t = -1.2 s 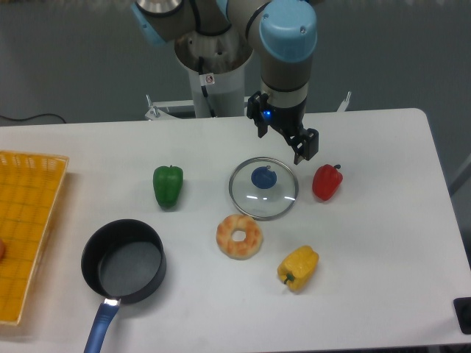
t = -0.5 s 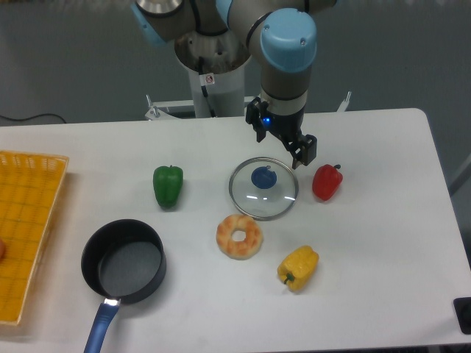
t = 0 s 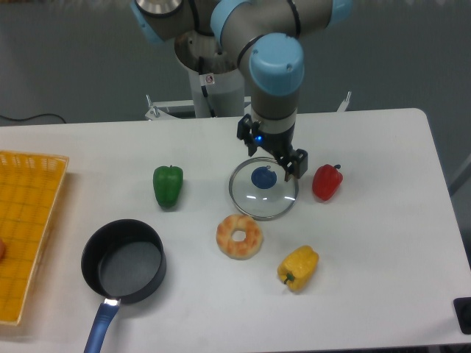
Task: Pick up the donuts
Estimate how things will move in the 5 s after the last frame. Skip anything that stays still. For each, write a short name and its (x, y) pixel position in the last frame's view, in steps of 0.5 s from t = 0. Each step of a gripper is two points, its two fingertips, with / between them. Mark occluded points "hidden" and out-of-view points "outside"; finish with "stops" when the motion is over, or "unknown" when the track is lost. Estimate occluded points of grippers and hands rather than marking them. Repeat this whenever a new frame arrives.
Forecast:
glazed donut: (239, 237) (239, 237) (239, 237) (239, 237) (239, 237) (239, 237) (239, 237) (239, 238) (238, 239) (231, 236) (214, 226)
gripper: (286, 177)/(253, 154) (261, 213)/(225, 194) (264, 232)/(230, 213) (273, 235)/(240, 218) (273, 244)/(240, 229) (269, 247)/(239, 232) (267, 248)/(239, 234) (260, 246)/(243, 238) (254, 244)/(248, 241) (247, 242)/(242, 240) (232, 231)/(227, 228)

